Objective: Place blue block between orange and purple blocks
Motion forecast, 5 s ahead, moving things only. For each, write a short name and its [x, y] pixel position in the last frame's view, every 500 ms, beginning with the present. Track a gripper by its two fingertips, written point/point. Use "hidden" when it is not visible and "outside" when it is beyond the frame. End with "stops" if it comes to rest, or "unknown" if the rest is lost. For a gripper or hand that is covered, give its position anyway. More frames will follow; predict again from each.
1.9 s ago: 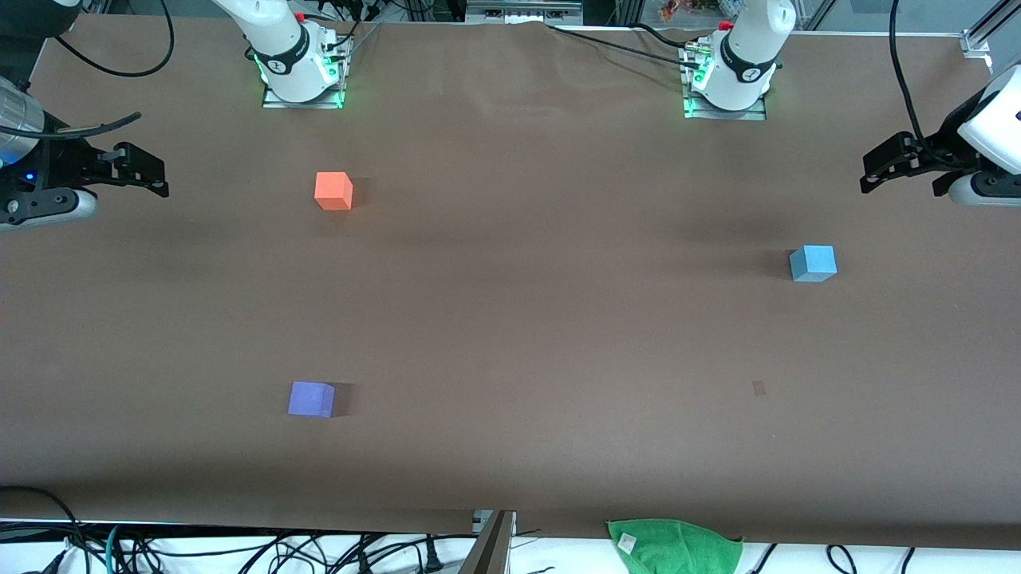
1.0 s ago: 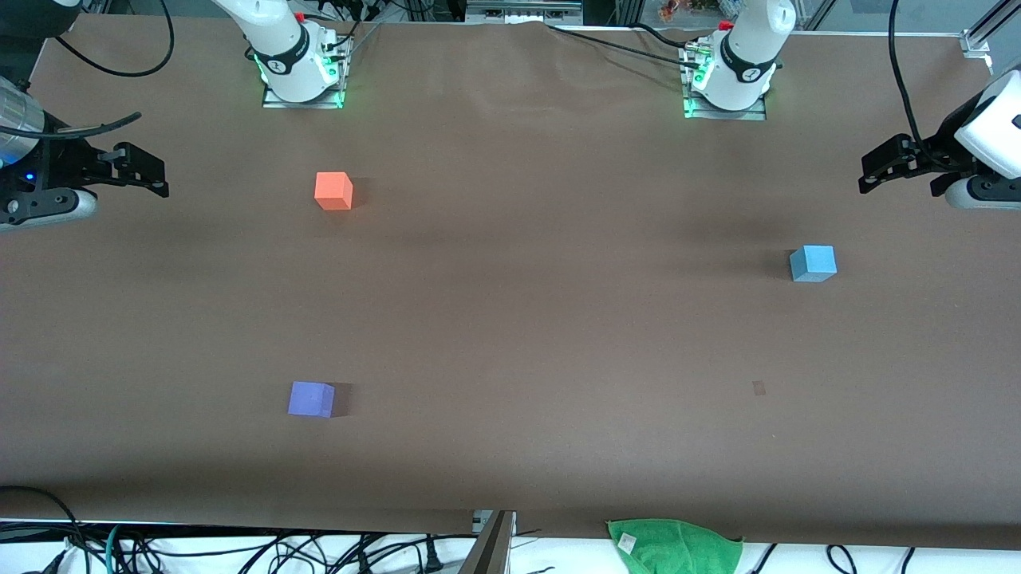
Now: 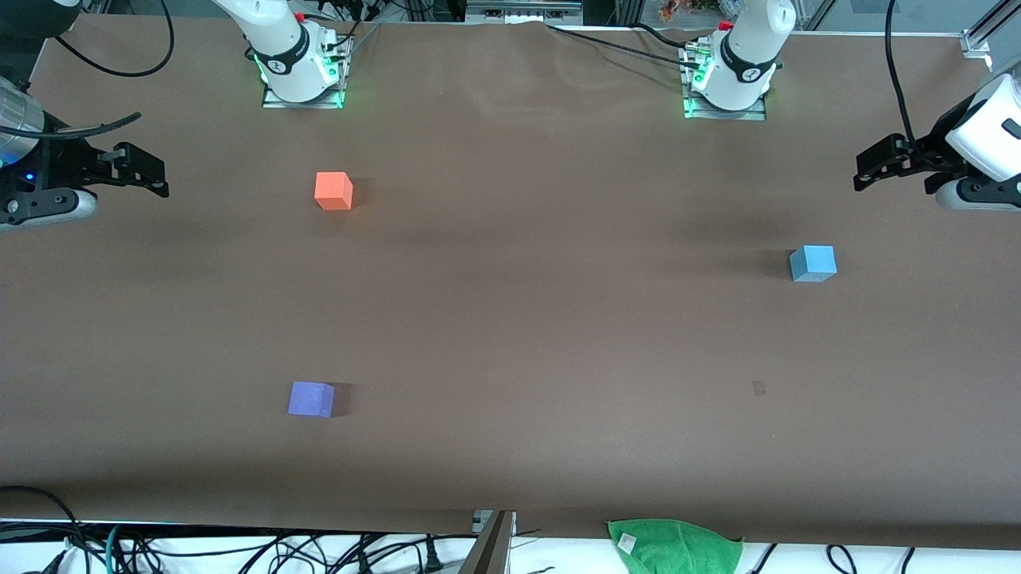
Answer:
light blue block: [814, 263] [814, 263] [814, 263] [814, 263] [814, 263] [814, 263] [814, 263] [814, 263] [814, 263] [811, 266] [718, 257]
robot's left gripper: [859, 184]/[924, 186] [858, 184]/[923, 186] [869, 194]/[932, 194] [857, 224]/[911, 219] [836, 239]/[884, 238] [811, 249]/[856, 249] [805, 259]/[848, 261] [795, 261]/[836, 262] [799, 265]/[825, 266] [802, 261]/[832, 266] [696, 250]/[727, 256]

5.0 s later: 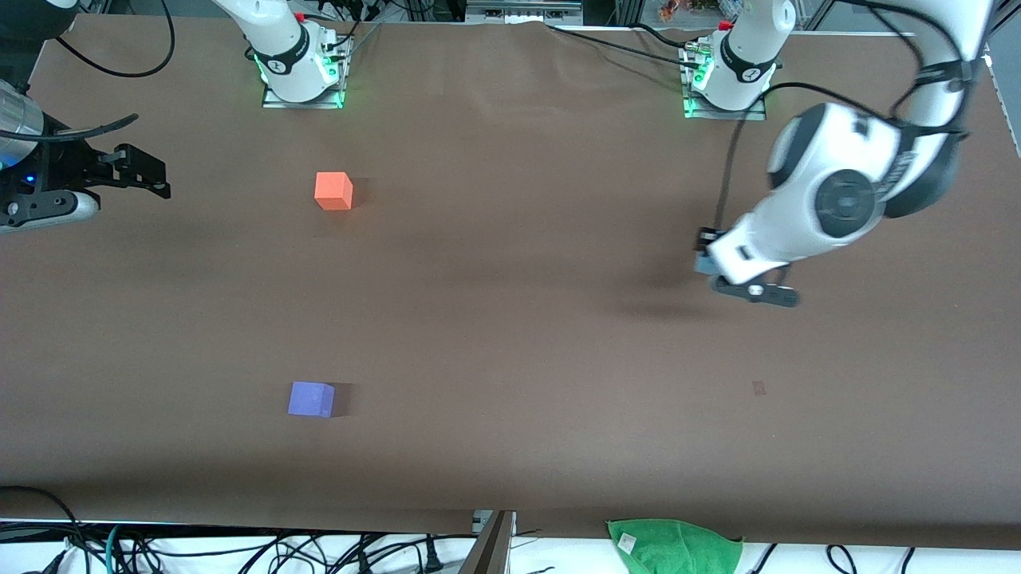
light blue block: [718, 257] hidden hidden [495, 258] stops
robot's left gripper: [703, 250]/[734, 257] [540, 235]/[568, 241] [491, 248]/[517, 252] [483, 255]/[509, 257] [475, 257]/[516, 260] [512, 245]/[559, 249] [594, 266]/[648, 271] [649, 266]/[706, 268] [738, 259]/[800, 256] [780, 250]/[843, 250] [806, 244]/[871, 243]
robot's right gripper: [102, 204]/[166, 193] [102, 204]/[166, 194] [105, 207]/[168, 197] [109, 216]/[172, 205] [120, 224]/[181, 213] [127, 228]/[187, 217] [142, 226]/[201, 214] [204, 218]/[263, 209] [297, 205]/[356, 203] [379, 201]/[434, 204] [438, 212]/[488, 218]

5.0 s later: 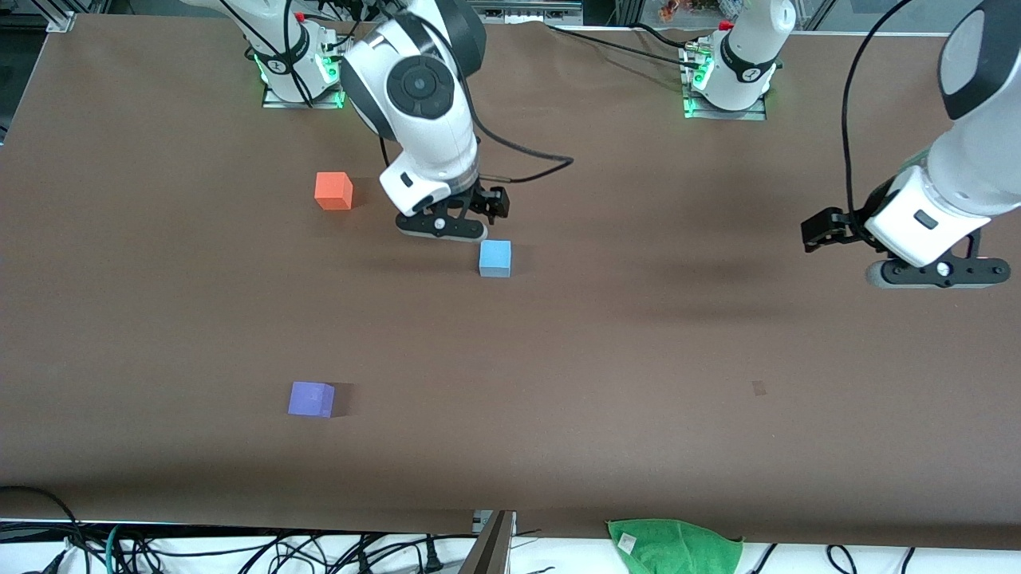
light blue block: [495, 258] [495, 258] [495, 258] [495, 258] [495, 258] [495, 258] [495, 258] [495, 258] [492, 256] [443, 250] [356, 257]
robot's left gripper: [809, 244]/[874, 244] [835, 239]/[900, 240] [824, 224]/[887, 227] stops
robot's right gripper: [440, 215]/[490, 221] [458, 236]/[504, 241] [466, 247]/[510, 252] [470, 250]/[513, 254] [475, 251]/[516, 255] [478, 253]/[518, 257] [477, 255]/[517, 259] [484, 257]/[510, 260] [485, 261]/[511, 263] [436, 250]/[466, 251] [337, 250]/[370, 251]

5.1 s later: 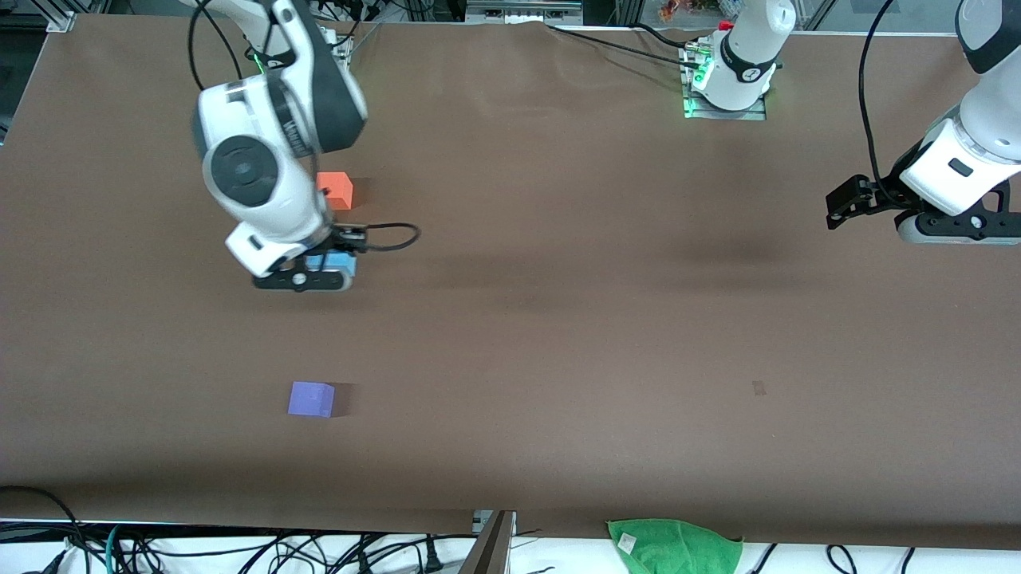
light blue block: [333, 260] [299, 273] [307, 279] [317, 284] stops
robot's right gripper: [317, 251]/[351, 252] [284, 260]/[314, 261] [289, 271]/[318, 272] [303, 277]/[330, 277] [309, 282]/[336, 280] [305, 284]/[331, 282] [303, 286]/[336, 284] [282, 287]/[325, 282] [253, 278]/[299, 270] [201, 264]/[253, 255] [160, 237]/[215, 227]

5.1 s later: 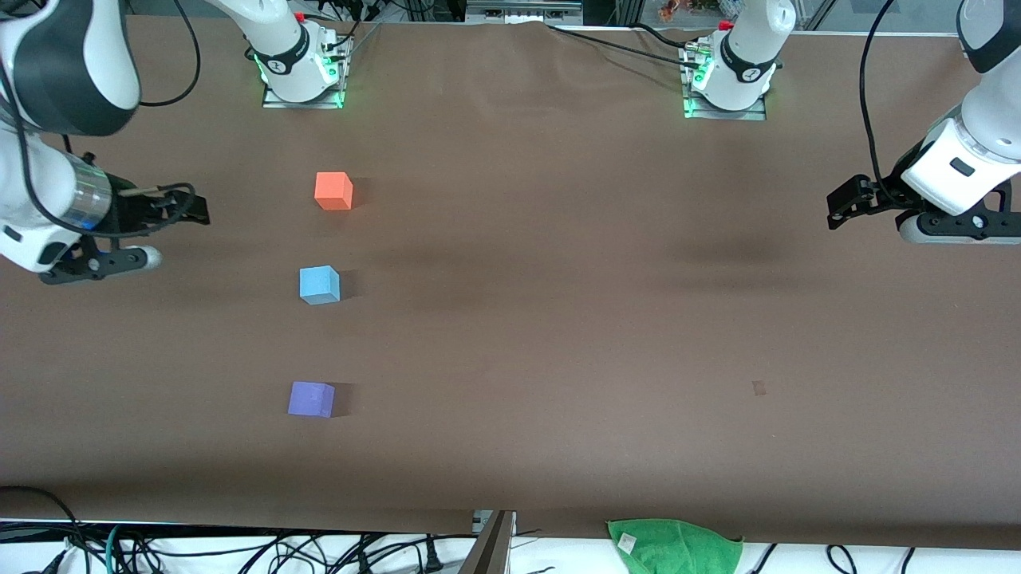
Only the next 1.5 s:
robot's right gripper: [149, 230]/[205, 219] [112, 201]/[173, 191] [97, 187]/[161, 177] [75, 166]/[143, 156]

